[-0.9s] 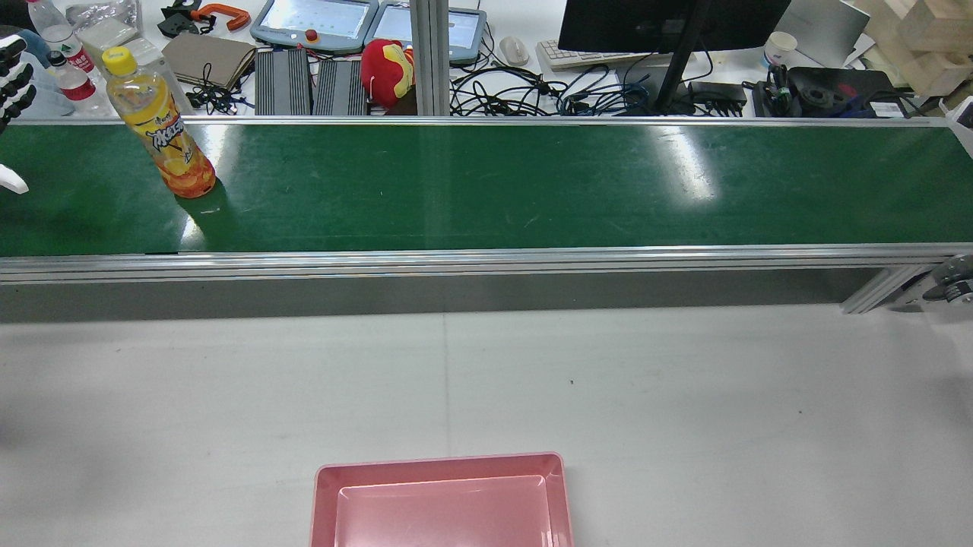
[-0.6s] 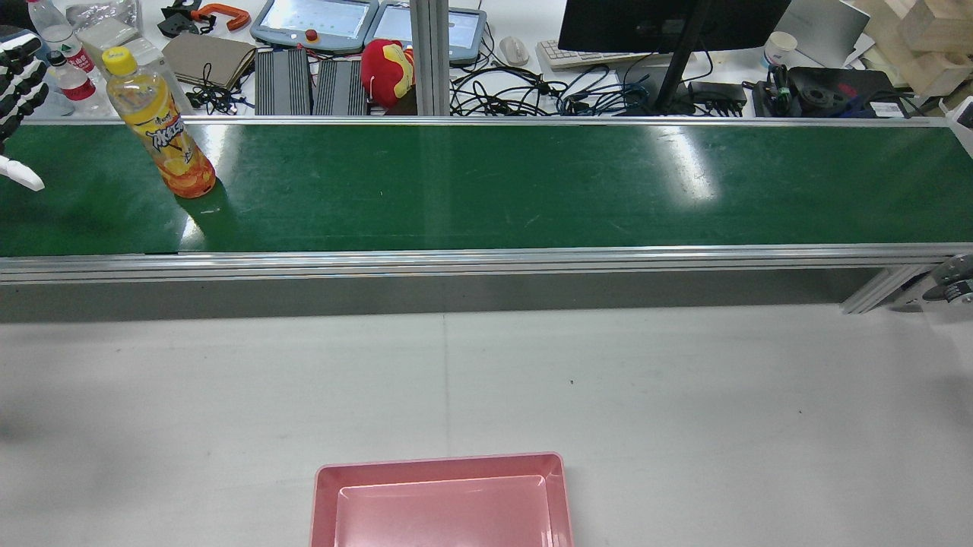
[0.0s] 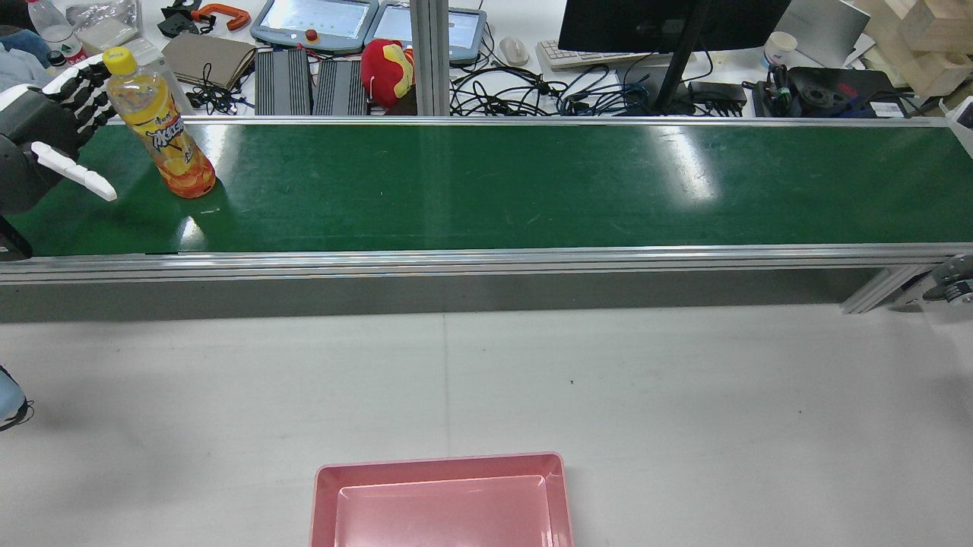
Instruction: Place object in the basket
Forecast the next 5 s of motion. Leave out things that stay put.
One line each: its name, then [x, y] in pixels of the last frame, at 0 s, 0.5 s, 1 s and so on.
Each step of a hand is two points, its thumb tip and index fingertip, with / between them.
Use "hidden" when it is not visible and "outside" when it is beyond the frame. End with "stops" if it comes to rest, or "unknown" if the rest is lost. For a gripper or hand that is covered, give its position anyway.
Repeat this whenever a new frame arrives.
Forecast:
orange drink bottle with yellow cap: [161, 128] [161, 128] [161, 128] [164, 126] [166, 126] [173, 122] [246, 175] [327, 234] [396, 319] [448, 438] [444, 465]
five-fingered robot hand: [114, 198]/[112, 62] [147, 198]/[153, 59] [162, 189]/[171, 61] [183, 188]/[195, 64] [208, 162]/[218, 86] [200, 147]/[208, 126] [266, 206]/[275, 192] [341, 272]/[351, 260] [403, 370]/[412, 358] [448, 494]/[459, 482] [443, 519]/[460, 500]

